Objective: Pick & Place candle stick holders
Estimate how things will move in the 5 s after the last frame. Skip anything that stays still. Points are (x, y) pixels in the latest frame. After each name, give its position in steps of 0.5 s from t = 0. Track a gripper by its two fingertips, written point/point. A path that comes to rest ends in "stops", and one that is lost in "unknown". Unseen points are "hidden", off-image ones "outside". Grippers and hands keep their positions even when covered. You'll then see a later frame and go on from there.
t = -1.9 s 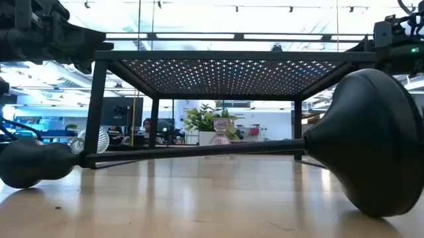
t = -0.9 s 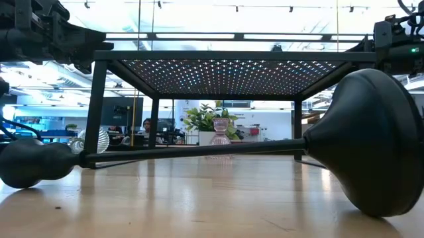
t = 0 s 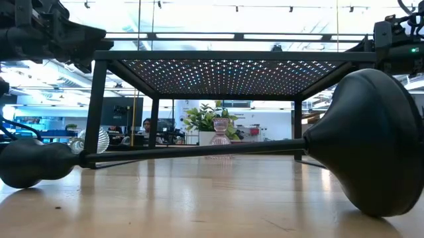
robot's left gripper: (116, 43)/(109, 34) (117, 48)/(113, 38) (117, 51)/(113, 42) (117, 51)/(113, 42) (117, 54)/(113, 45) (117, 56)/(113, 48) (117, 56)/(113, 47) (117, 58)/(113, 49) stops
robot's right gripper: (325, 62)/(327, 74) (325, 60)/(328, 68) (328, 42)/(330, 58) (332, 47)/(339, 65) (325, 50)/(339, 60) (321, 51)/(333, 61) (365, 85)/(383, 87) (366, 119)/(383, 116) (378, 150)/(394, 145) (365, 155)/(382, 153) (365, 166)/(378, 162)

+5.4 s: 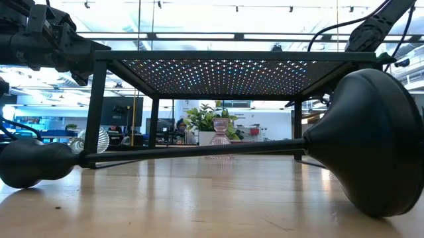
black metal candlestick holder: hidden hidden hidden (320, 60) (300, 17) (273, 2) (260, 8) (254, 18) (245, 24) (233, 35) (223, 44)
robot's right gripper: (368, 165)/(371, 165) (371, 162)/(371, 162) (331, 125)/(332, 125) (297, 64)/(297, 64) outside outside outside outside outside (224, 10)/(224, 10) (211, 15)/(211, 15)

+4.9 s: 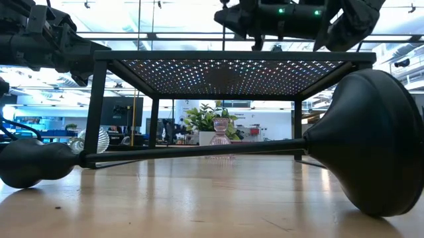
black metal candlestick holder: (223, 44) (223, 48) (224, 49) (263, 45) (271, 47) (277, 48) stops
robot's right gripper: (213, 14)/(213, 14) (210, 20)/(210, 20) (211, 22)/(211, 22) (251, 19)/(251, 19) (267, 21)/(267, 21) (265, 24)/(266, 25) (263, 23)/(266, 28) (262, 19)/(270, 32) (281, 16)/(293, 30) outside/(329, 13) outside

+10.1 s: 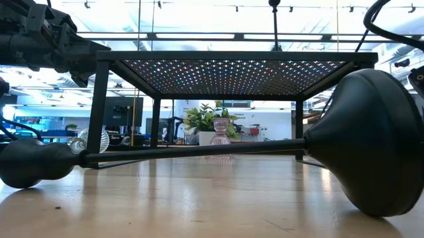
pink ribbed glass candle holder: hidden hidden hidden hidden hidden hidden hidden (331, 1) (322, 1) (316, 4) (311, 11)
robot's right gripper: outside outside outside outside outside outside outside/(371, 8) outside outside outside outside

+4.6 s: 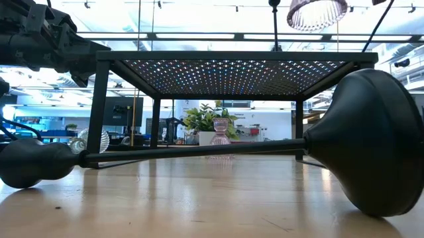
pink ribbed glass candle holder: (316, 5) (310, 12) (307, 20) (307, 27) (305, 31) (299, 30) stops
robot's right gripper: outside outside (289, 7)/(294, 14) (289, 16)/(294, 23) (286, 25)/(292, 33) (279, 26)/(285, 34) (276, 23)/(286, 38) (273, 16)/(287, 39) (271, 6)/(286, 30) outside/(308, 2) outside

